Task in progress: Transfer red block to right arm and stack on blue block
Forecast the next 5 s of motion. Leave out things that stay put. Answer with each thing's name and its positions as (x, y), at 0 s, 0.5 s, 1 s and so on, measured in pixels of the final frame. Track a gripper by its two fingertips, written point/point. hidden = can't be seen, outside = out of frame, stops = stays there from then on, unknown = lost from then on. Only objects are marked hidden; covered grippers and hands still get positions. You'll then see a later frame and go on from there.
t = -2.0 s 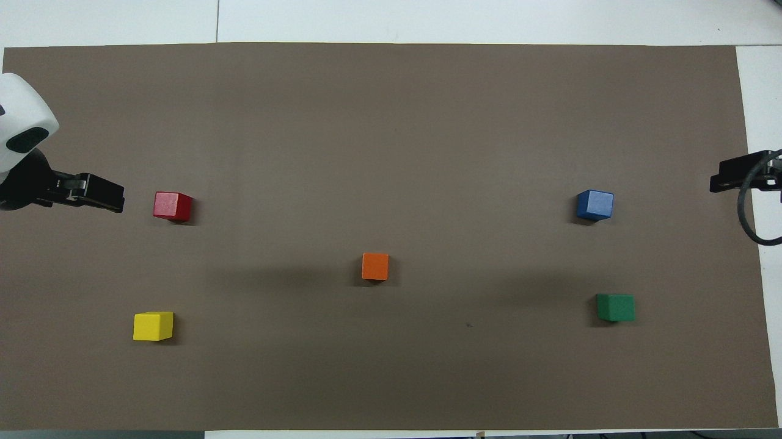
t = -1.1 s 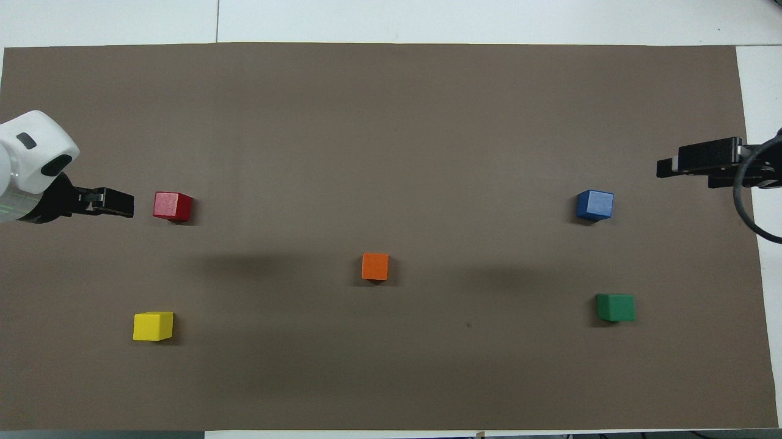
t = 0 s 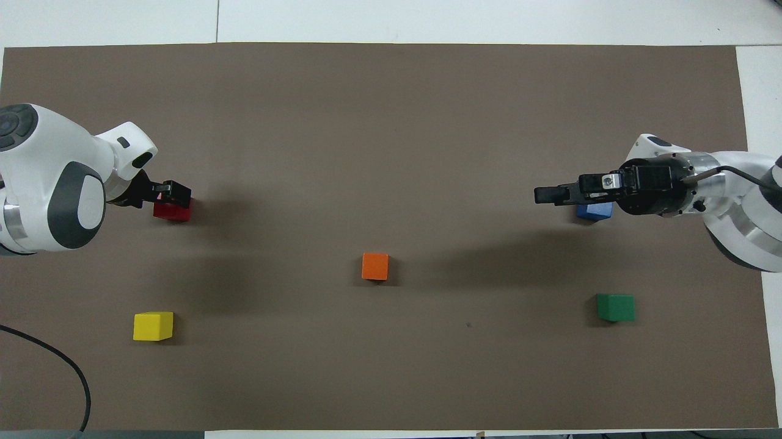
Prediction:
red block: (172, 206) (172, 206) (174, 210) (174, 220) (206, 238) (287, 231) (356, 220) (414, 212) (427, 205) (441, 225) (439, 222)
robot's left gripper: (184, 201)/(140, 201) (187, 200)/(145, 201) (186, 204)/(162, 204) (185, 212)/(161, 222) (220, 222)/(199, 248) (294, 213)/(286, 250) (358, 205)/(360, 243) (421, 196)/(431, 233) (421, 183)/(437, 217) (440, 210)/(455, 243) (435, 204)/(451, 236)
robot's right gripper: (535, 195)/(577, 184) (470, 218)/(518, 205) (428, 226)/(478, 213) (424, 227)/(474, 207) (422, 225)/(471, 204) (416, 224)/(465, 203) (416, 221)/(464, 200) (416, 220)/(464, 199) stops

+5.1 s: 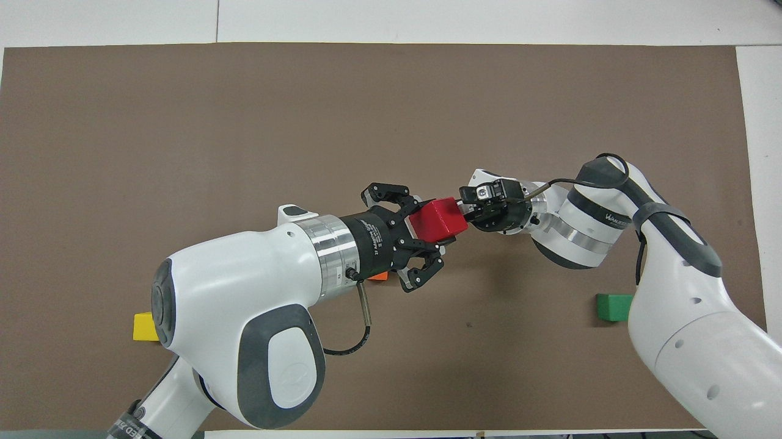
red block: (437, 221) (436, 216) (433, 211) (435, 191) (480, 151) (564, 132) (623, 147) (640, 142) (618, 143) (609, 151) (604, 173)
robot's left gripper: (435, 203)/(451, 235) (433, 198)/(450, 230) (428, 194)/(447, 230) (350, 152)/(374, 211) (215, 129)/(223, 188) (170, 172)/(126, 208) (130, 206)/(66, 214) (130, 218)/(64, 222) (131, 219)/(67, 226) (133, 212)/(68, 218) (131, 206)/(66, 212)
robot's right gripper: (413, 215)/(460, 195) (409, 209)/(435, 195) (406, 206)/(432, 192) (405, 190)/(429, 175) (441, 146)/(455, 119) (557, 132)/(545, 108) (645, 135)/(615, 127) (658, 131)/(625, 129) (631, 130)/(601, 130) (619, 139)/(591, 140) (615, 160)/(587, 161)

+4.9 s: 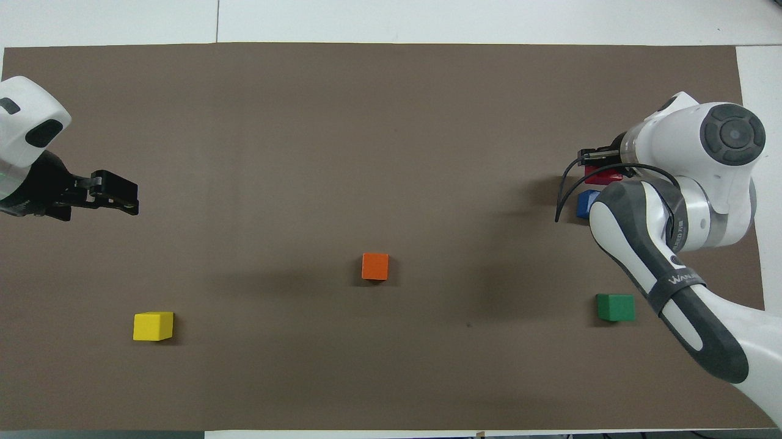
red block: (604, 171) (604, 184) (606, 188) (611, 192) (605, 194) stops
robot's left gripper: (131, 206)/(67, 212) (130, 181)/(67, 187) stops
robot's right gripper: (615, 157)/(587, 158) (615, 171)/(587, 173) (618, 175)/(590, 176) (624, 179)/(596, 177) (617, 182)/(590, 181) (616, 185)/(589, 183) (616, 187)/(588, 185) (616, 187)/(588, 186) (622, 187)/(585, 185) (627, 155)/(586, 150) (693, 148)/(632, 141)

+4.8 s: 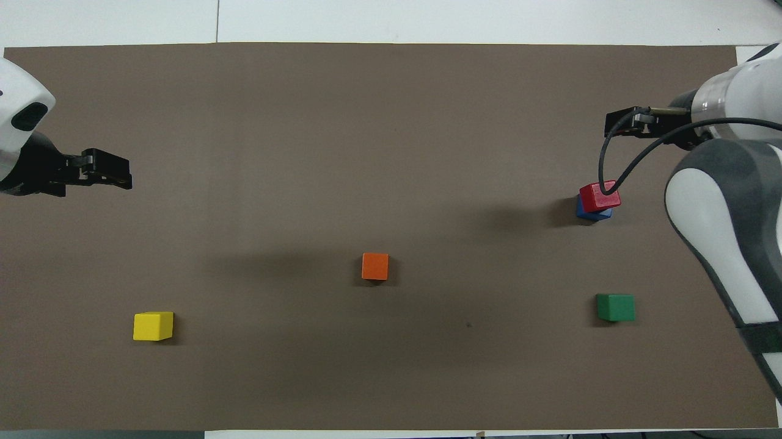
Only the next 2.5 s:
robot's right gripper: (668, 136)/(612, 130) (726, 183)/(659, 177) (743, 193)/(676, 186) (756, 192)/(688, 185) (771, 192)/(701, 185) (770, 193)/(700, 192)

